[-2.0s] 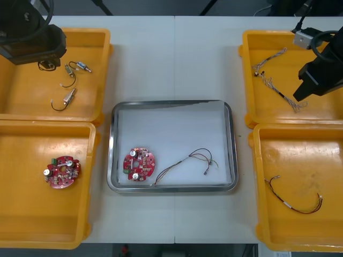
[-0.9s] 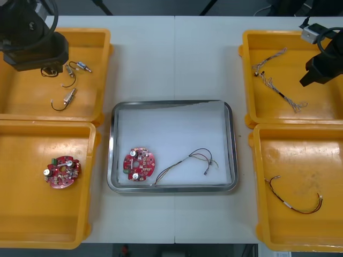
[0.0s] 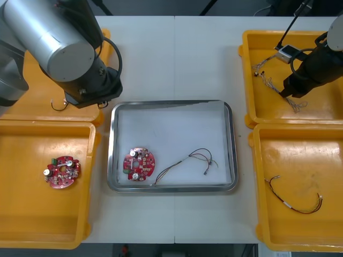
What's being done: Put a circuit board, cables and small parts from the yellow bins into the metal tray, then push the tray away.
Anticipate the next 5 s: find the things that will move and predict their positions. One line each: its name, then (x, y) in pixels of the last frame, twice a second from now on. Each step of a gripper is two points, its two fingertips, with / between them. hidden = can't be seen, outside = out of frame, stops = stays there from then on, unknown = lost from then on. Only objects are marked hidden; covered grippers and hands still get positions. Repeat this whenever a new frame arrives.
small silver motor with black wire: (103, 101) (124, 118) hidden hidden hidden hidden hidden (140, 128) stops
twisted grey-white cable: (281, 94) (281, 94) (281, 94) (281, 94) (291, 87) (305, 76) (307, 66) (296, 60) (260, 69) (221, 87) (211, 101)
left gripper: (100, 101)/(109, 98) (120, 117)/(129, 115) (130, 124)/(138, 121) (133, 127)/(141, 124) (135, 128)/(143, 126) (132, 129)/(146, 125) (111, 119)/(130, 111) (81, 99)/(102, 88) (53, 82)/(73, 69) (39, 77)/(58, 64) (47, 76)/(64, 64)
right gripper: (282, 96)/(293, 83) (278, 102)/(288, 89) (279, 100)/(286, 92) (281, 97)/(285, 93) (292, 89)/(294, 86) (305, 78)/(308, 76) (308, 68)/(311, 66) (299, 62)/(302, 60) (264, 71)/(267, 68) (226, 89)/(228, 86) (216, 104)/(218, 100)

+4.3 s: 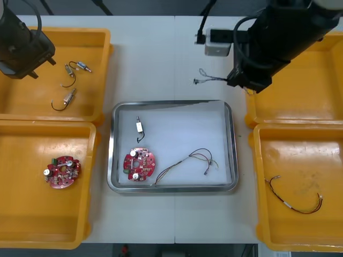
small silver motor with curved wire: (70, 74) (70, 74) (70, 74) (70, 74) (70, 74) (70, 74) (69, 74) (69, 73) (68, 71) (63, 64) (63, 63)
twisted grey-white cable: (225, 81) (215, 95) (205, 110) (195, 124) (196, 128) stops
left gripper: (36, 78)/(55, 64) (44, 76)/(61, 64) (51, 75)/(68, 64) (59, 74)/(74, 64) (62, 75)/(76, 66) (62, 75)/(77, 66) (63, 74)/(74, 67) (65, 72)/(72, 68) (64, 69)/(71, 65) (59, 63)/(66, 58) (59, 62)/(67, 58)
right gripper: (229, 84)/(232, 80) (220, 98)/(222, 95) (210, 112)/(212, 109) (200, 126)/(202, 123) (203, 133)/(206, 122) (217, 115)/(222, 98) (244, 105)/(252, 87) (273, 99)/(285, 80) (308, 107)/(323, 88) (327, 128)/(341, 109) (333, 140)/(342, 120)

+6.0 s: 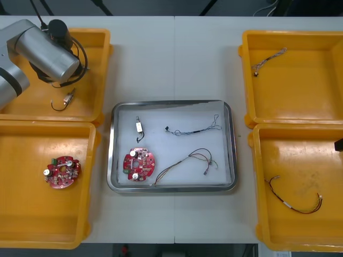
left gripper: (58, 73)/(66, 69) (57, 75)/(71, 66) (56, 74)/(71, 65) (52, 72)/(68, 63) (45, 73)/(61, 63) (38, 73)/(54, 64) (39, 75)/(55, 66) (46, 76)/(61, 67) (53, 77)/(68, 68) (57, 76)/(69, 69) (58, 74)/(65, 70)

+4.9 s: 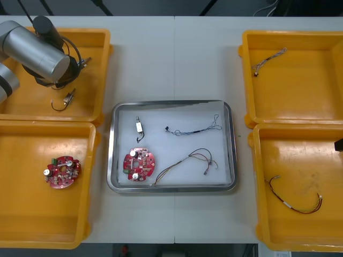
small silver motor with curved wire: (62, 76) (61, 78) (57, 78) (68, 76) (83, 79) (109, 94) (129, 108) hidden hidden hidden hidden
left gripper: (58, 74)/(65, 70) (57, 76)/(64, 72) (55, 76)/(62, 71) (64, 74)/(73, 70) (79, 77)/(88, 72) (105, 92)/(114, 88) (132, 112)/(140, 109) (143, 124)/(151, 122) (145, 129)/(153, 127) (142, 128)/(156, 125) (134, 125)/(152, 120)

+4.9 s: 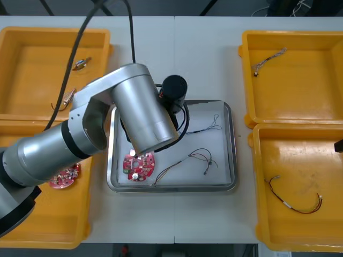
small silver motor with black wire: hidden (140, 128) (140, 128) (140, 128) (140, 128) (140, 128) (140, 128) (140, 128) (140, 128) (140, 125) (144, 109)
small silver motor with curved wire: hidden (148, 131) (148, 131) (148, 131) (148, 131) (148, 131) (148, 131) (148, 131) (148, 131) (149, 127) (153, 111)
twisted grey-white cable: (196, 128) (196, 128) (196, 128) (196, 128) (196, 128) (196, 128) (196, 128) (196, 128) (196, 128) (196, 124) (198, 108)
metal tray with white liner: (173, 146) (173, 146) (173, 146) (173, 146) (173, 146) (173, 146) (173, 146) (173, 146) (173, 146) (173, 142) (176, 125)
round red circuit board: (139, 164) (139, 164) (139, 164) (139, 164) (139, 164) (139, 164) (139, 164) (139, 164) (139, 164) (140, 161) (143, 143)
left gripper: (140, 127)/(158, 123) (109, 115)/(131, 108) (38, 108)/(62, 102) (11, 124)/(17, 108) (5, 138)/(8, 119) (7, 143)/(9, 124) (7, 142)/(9, 124) (11, 144)/(13, 125) stops
right gripper: (335, 148)/(342, 128) (320, 149)/(332, 129) (273, 155)/(282, 135) (234, 166)/(240, 146) (206, 183)/(208, 164) (188, 195)/(188, 177) (180, 197)/(181, 179) (180, 198)/(180, 182) (180, 191)/(180, 186) (181, 186)/(181, 182) (183, 167)/(183, 163)

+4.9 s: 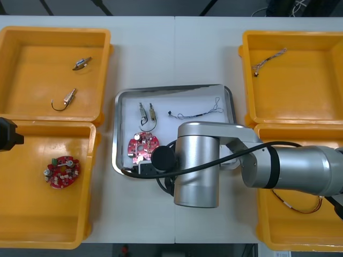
small silver motor with black wire: (143, 114) (146, 91) (148, 71) (146, 54) (145, 45) (146, 39) (148, 38) hidden hidden hidden (148, 39)
small silver motor with curved wire: (152, 116) (155, 94) (156, 73) (154, 56) (153, 47) (154, 40) stops
twisted grey-white cable: (198, 112) (199, 92) (199, 73) (195, 54) (194, 42) (194, 35) hidden hidden hidden hidden (196, 35)
metal tray with white liner: (175, 130) (177, 107) (178, 85) (176, 65) (175, 54) (176, 48) stops
round red circuit board: (143, 148) (145, 124) (146, 100) (147, 82) (147, 72) (148, 66) stops
red and black branched cable: hidden hidden (193, 101) (193, 79) hidden hidden hidden (192, 62) stops
right gripper: (183, 172)/(183, 168) (182, 146)/(182, 142) (181, 121)/(181, 118) (179, 99)/(180, 95) (180, 86)/(181, 83) (182, 80)/(183, 75) (182, 85)/(185, 74) (186, 83)/(190, 68) (221, 88)/(227, 72) (275, 103)/(285, 84) (318, 114)/(331, 94)

